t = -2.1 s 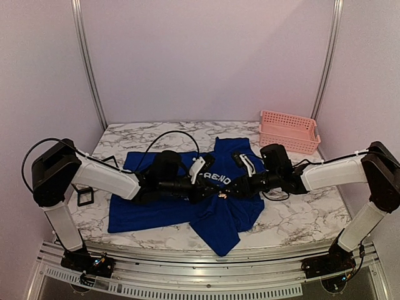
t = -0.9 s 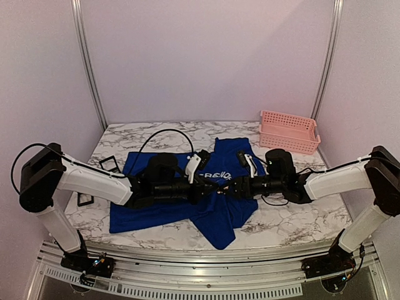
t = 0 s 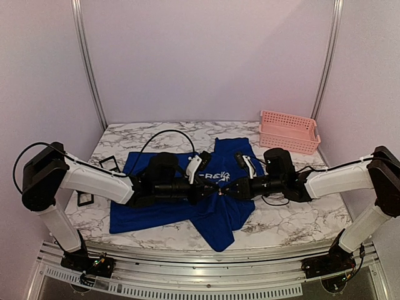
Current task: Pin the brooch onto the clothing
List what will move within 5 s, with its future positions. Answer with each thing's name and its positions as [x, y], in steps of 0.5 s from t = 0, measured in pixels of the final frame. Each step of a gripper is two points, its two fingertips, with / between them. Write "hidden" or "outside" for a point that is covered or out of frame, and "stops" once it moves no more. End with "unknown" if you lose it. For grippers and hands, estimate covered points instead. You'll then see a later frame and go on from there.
shiny gold-toned snowflake brooch: [222, 191] [223, 192] [223, 193] [225, 193] [227, 197] [227, 203] [226, 202] hidden hidden [224, 200] [224, 200]
robot's left gripper: [218, 188]/[219, 188] [219, 189]/[219, 189] [219, 189]/[220, 189] [220, 189]/[220, 189] [221, 195]/[221, 195] [222, 198]/[222, 198] [220, 199]/[220, 199] [219, 197]/[220, 197] [219, 196]/[219, 196] [219, 196]/[219, 196] [216, 199]/[220, 194]
robot's right gripper: [223, 189]/[226, 189] [224, 190]/[226, 189] [226, 191]/[230, 189] [231, 187]/[234, 184] [237, 187]/[243, 182] [236, 210]/[240, 195] [227, 215]/[231, 201] [226, 205]/[228, 198] [226, 206]/[227, 201] [227, 202]/[228, 199] [227, 200]/[227, 200]

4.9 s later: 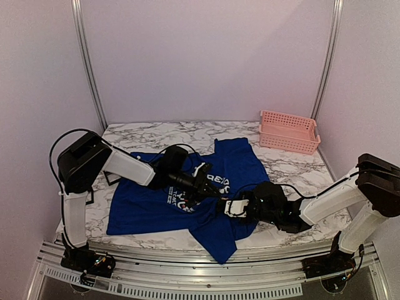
blue printed T-shirt: [192, 196] [192, 196] [192, 196] [192, 196] [192, 196] [192, 196] [192, 196] [194, 194] [199, 191] stops
robot's left gripper: [217, 197]/[219, 195] [211, 204]/[220, 198] [207, 201]/[215, 200] [198, 205]/[203, 212] [194, 208]/[197, 220] [177, 189]/[181, 203] [148, 182]/[156, 195] [141, 165]/[150, 182] [145, 161]/[151, 179] [152, 197]/[152, 206] [154, 207]/[152, 216]
robot's right gripper: [227, 201]/[228, 200] [224, 200]/[224, 200] [225, 199]/[225, 199] [226, 196]/[226, 195] [227, 185]/[231, 184] [243, 195]/[257, 197] [245, 207]/[255, 209] [264, 209]/[276, 210] [278, 201]/[290, 201] [246, 184]/[250, 184] [244, 166]/[245, 166]

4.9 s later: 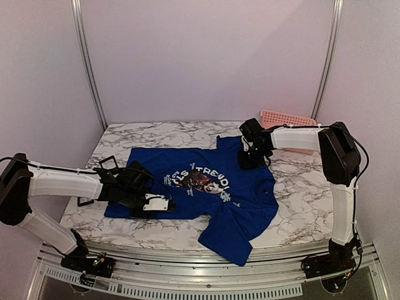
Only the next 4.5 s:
shiny gold-toned snowflake brooch: [226, 197] [223, 197] [221, 199] [221, 199] [223, 203] [224, 205] [224, 207] [224, 208] stops
robot's left gripper: [154, 207]/[153, 215] [149, 217]/[145, 224] [158, 215]/[153, 227] [166, 147]/[170, 154] [157, 150]/[162, 157] [152, 143]/[156, 150] [155, 141]/[159, 150] [151, 160]/[156, 170] [142, 178]/[148, 188] [133, 146]/[143, 158]
robot's right gripper: [244, 167]/[245, 167] [251, 152]/[252, 152] [246, 148]/[248, 147] [228, 198]/[229, 198] [247, 238]/[247, 238] [253, 247]/[253, 247] [253, 226]/[254, 226] [269, 219]/[269, 219] [274, 220]/[274, 220] [273, 162]/[288, 167]

